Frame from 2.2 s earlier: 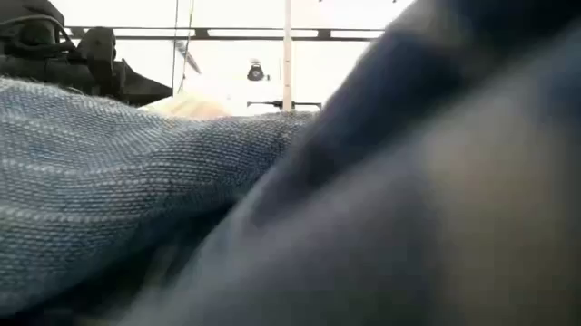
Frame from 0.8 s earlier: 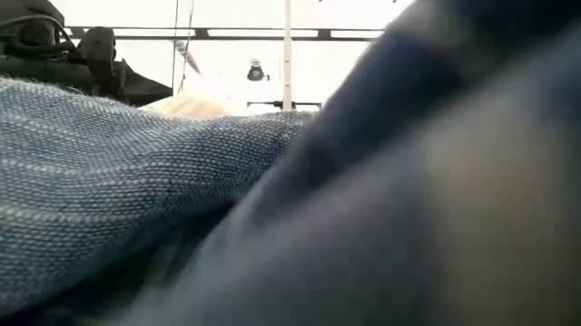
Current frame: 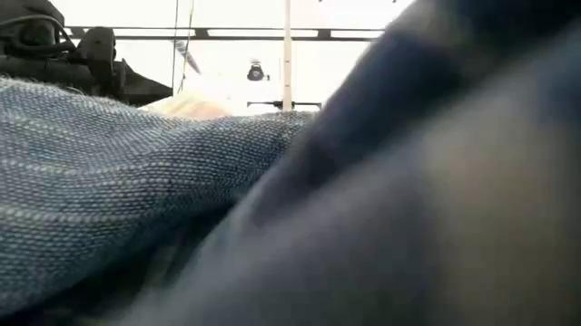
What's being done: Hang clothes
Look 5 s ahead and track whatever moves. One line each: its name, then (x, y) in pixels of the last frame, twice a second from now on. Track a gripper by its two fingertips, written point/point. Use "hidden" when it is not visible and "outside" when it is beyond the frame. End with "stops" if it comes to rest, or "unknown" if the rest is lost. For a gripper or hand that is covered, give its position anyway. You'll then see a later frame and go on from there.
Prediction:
right gripper: outside outside outside outside outside outside outside outside (276, 96)/(279, 101) (265, 129)/(270, 134) (264, 136)/(269, 140)

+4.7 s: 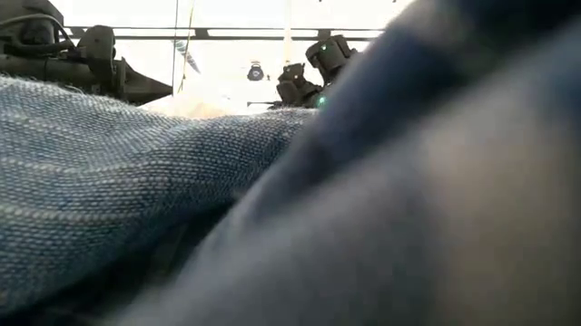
blue-gray striped shirt: (123, 176) (123, 176) (113, 167) (104, 158) (104, 117) (104, 108) (103, 108) (103, 107) (102, 106) (102, 107) (113, 89)
navy and beige plaid shirt: (413, 195) (413, 195) (402, 190) (390, 186) (379, 180) (377, 179) (377, 179) (377, 179) (377, 179) (377, 179) (381, 177)
left gripper: (172, 88)/(172, 93) (172, 88)/(172, 93) (169, 103)/(168, 108) (166, 118)/(163, 123) (164, 118)/(157, 123) (163, 118)/(156, 123) (163, 118)/(156, 123) (163, 118)/(156, 123) (163, 118)/(156, 123) (165, 118)/(159, 123) outside

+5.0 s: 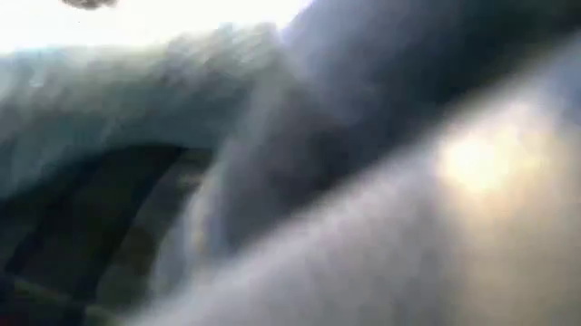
blue-gray striped shirt: (113, 89) (268, 149) (268, 149) (268, 149) (268, 149) (270, 149) (279, 153) stops
navy and beige plaid shirt: (381, 177) (490, 290) (490, 290) (490, 290) (490, 290) (490, 290) hidden hidden hidden hidden hidden

